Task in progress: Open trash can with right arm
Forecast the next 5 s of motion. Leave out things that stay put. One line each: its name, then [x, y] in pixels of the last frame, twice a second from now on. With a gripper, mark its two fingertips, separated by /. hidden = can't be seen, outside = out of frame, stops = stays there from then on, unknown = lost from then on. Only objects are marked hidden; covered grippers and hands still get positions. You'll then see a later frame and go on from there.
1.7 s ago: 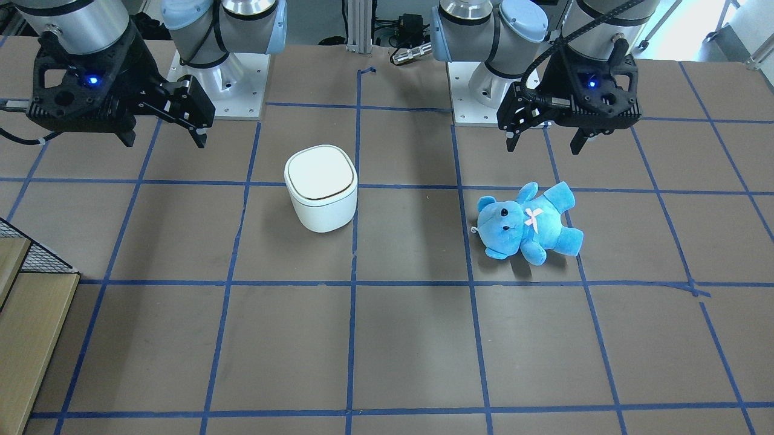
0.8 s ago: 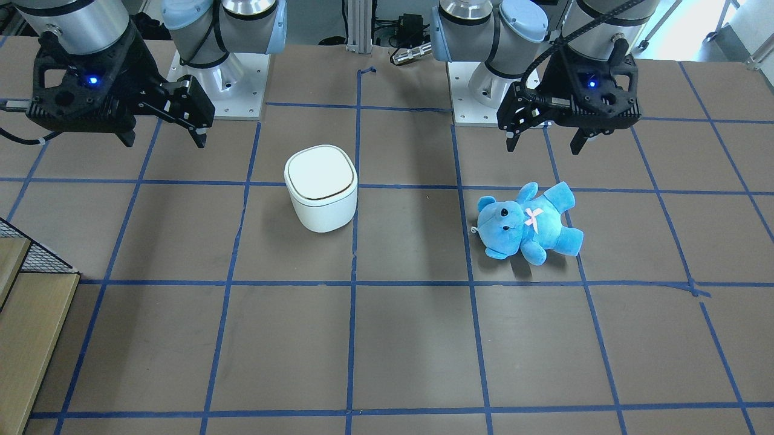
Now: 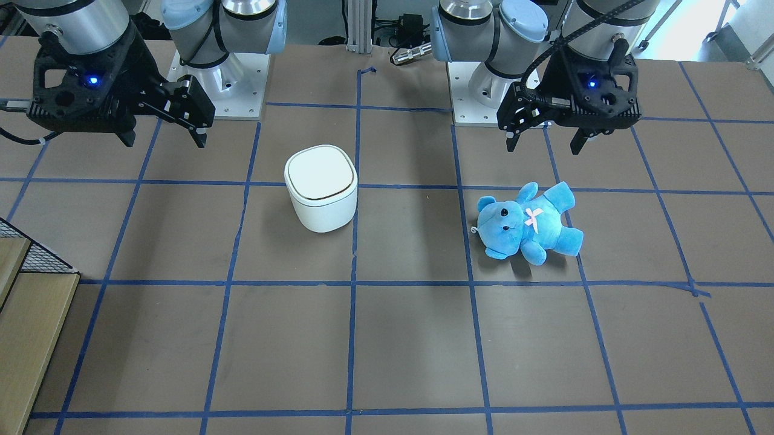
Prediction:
robot's right gripper: [209, 149]/[145, 147] [212, 148]/[150, 146] [247, 144]/[224, 141] [289, 134]/[288, 134] [312, 139]/[311, 139] [314, 148]/[313, 148] [312, 161]/[312, 161] [312, 172]/[311, 172] stops

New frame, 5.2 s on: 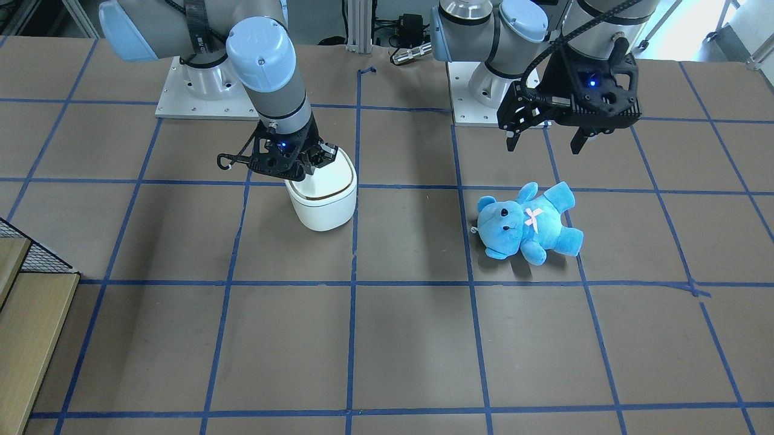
robot's right gripper: [313, 173]/[312, 173] [316, 158]/[315, 158] [303, 148]/[302, 148] [282, 155]/[254, 151] [251, 159]/[187, 157] [213, 168]/[148, 169] [210, 167]/[147, 170] [210, 158]/[148, 159] [203, 158]/[140, 156] stops

